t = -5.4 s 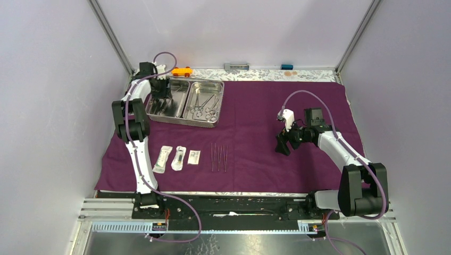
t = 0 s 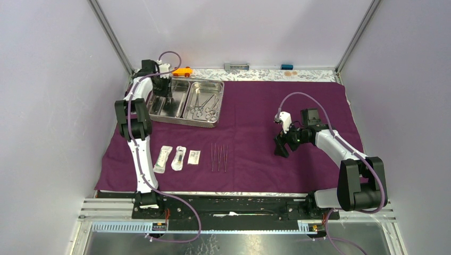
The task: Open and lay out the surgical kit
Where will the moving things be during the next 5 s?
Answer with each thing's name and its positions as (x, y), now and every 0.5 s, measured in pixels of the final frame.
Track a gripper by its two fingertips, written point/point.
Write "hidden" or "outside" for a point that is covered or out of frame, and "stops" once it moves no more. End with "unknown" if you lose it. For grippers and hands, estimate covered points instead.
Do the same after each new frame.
robot's left gripper: (168, 97)/(172, 97) (171, 97)/(171, 97) (177, 101)/(177, 101) (175, 101)/(177, 101) (169, 107)/(176, 108) (170, 107)/(174, 108) (173, 106)/(173, 106) (170, 103)/(170, 103) (170, 99)/(170, 99) (166, 100)/(172, 102) (162, 97)/(169, 99)

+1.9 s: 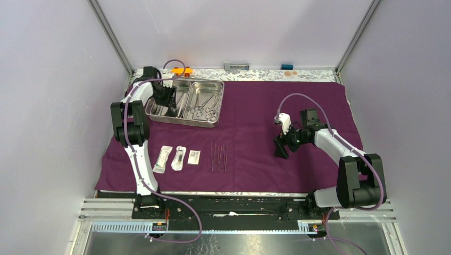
robot's left gripper: (170, 107)/(176, 108) (170, 107)/(174, 108) (173, 107)/(173, 107) (170, 104)/(170, 104) (170, 99)/(170, 99) (166, 100)/(172, 101) (163, 98)/(170, 99) (165, 97)/(172, 97) (169, 97)/(176, 98) stops

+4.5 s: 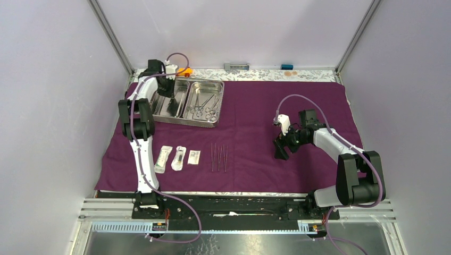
steel tweezers: (173, 98) (173, 98) (173, 98) (173, 97) (175, 94) (176, 91) (177, 89) (177, 88) (178, 88) (178, 88) hidden
robot's left gripper: (173, 98)/(173, 98) (173, 97)/(173, 97) (171, 92)/(171, 92) (166, 97)/(171, 98) (165, 98)/(170, 100) (164, 91)/(168, 93) (172, 87)/(175, 88) (174, 82)/(178, 83) (175, 85)/(179, 85) (180, 88)/(182, 88) (183, 93)/(184, 94)

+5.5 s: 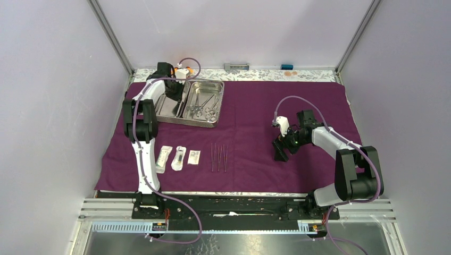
steel tweezers: hidden hidden (167, 98) (168, 93) (171, 92) stops
robot's left gripper: (181, 100)/(181, 101) (175, 105)/(175, 105) (168, 102)/(169, 102) (166, 87)/(170, 88) (166, 90)/(171, 91) (166, 88)/(172, 88) (169, 87)/(171, 86) (169, 86)/(173, 85) (170, 85)/(173, 84) stops

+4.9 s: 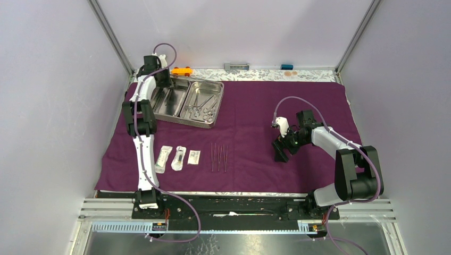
robot's left gripper: (173, 85)/(173, 85) (175, 85)/(175, 85) (170, 96)/(174, 96) (166, 101)/(170, 101) (161, 94)/(165, 94) (163, 101)/(167, 101) (166, 97)/(166, 97) (173, 94)/(174, 94) (173, 88)/(177, 88) (175, 84)/(181, 84) (177, 85)/(180, 85)

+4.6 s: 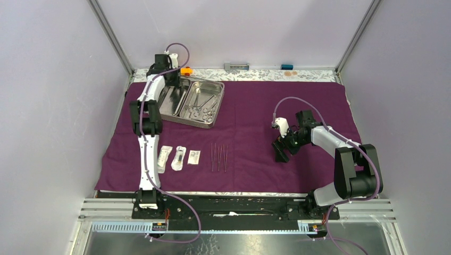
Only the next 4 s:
steel tweezers: (180, 89) (179, 89) (178, 89) (178, 89) (177, 89) (176, 90) (177, 92) (195, 97) (208, 100)
robot's left gripper: (176, 84)/(180, 84) (177, 85)/(179, 85) (177, 86)/(178, 86) (178, 86)/(178, 86) (177, 86)/(177, 86) (176, 81)/(176, 81) (179, 77)/(179, 77) (200, 98)/(200, 98) (213, 99)/(213, 99)
robot's right gripper: (276, 161)/(285, 149) (276, 161)/(285, 149) (275, 161)/(285, 149) (275, 161)/(285, 149) (275, 161)/(285, 149) (275, 160)/(284, 148) (268, 139)/(278, 125) (253, 126)/(263, 116) (251, 131)/(261, 122)

